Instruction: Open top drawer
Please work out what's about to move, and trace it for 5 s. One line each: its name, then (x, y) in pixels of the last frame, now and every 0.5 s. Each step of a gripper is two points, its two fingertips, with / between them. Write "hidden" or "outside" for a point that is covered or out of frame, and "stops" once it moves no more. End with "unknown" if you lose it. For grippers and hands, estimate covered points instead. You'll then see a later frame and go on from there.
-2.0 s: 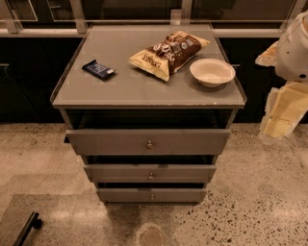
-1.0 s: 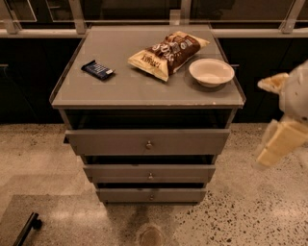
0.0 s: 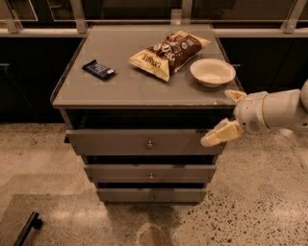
white gripper with yellow fingers: (225, 92)/(203, 143) (220, 100)/(204, 133) (210, 112)/(207, 119) (207, 119)/(204, 124) (203, 125)/(201, 129) (201, 126)/(199, 129) (197, 123)/(196, 126) (195, 121)/(194, 124) (194, 120)/(192, 123) stops

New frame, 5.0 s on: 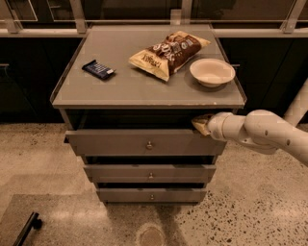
gray wooden drawer: (149, 132) (148, 132) (148, 133) (148, 134) (148, 135) (148, 138) (148, 141) (148, 143) (148, 145) (148, 147) (148, 150)
white gripper with yellow fingers: (193, 119)/(192, 122) (192, 118)/(190, 121) (191, 120)/(190, 123) (190, 122)/(188, 125) (189, 124)/(187, 127) (188, 126)/(186, 130) (186, 131)/(184, 134) (185, 134)/(183, 137) (186, 137)/(184, 140) (186, 141)/(184, 144) (185, 145)/(183, 148)

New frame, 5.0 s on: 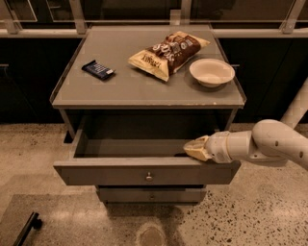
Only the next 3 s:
gray wooden drawer: (148, 150) (147, 154) (147, 156) stops
white gripper with yellow fingers: (185, 145)/(183, 148) (184, 150)/(182, 153) (185, 157)/(183, 161) (191, 154)/(189, 158) (192, 155)/(190, 159) (195, 151)/(188, 166) (205, 138)/(184, 184)

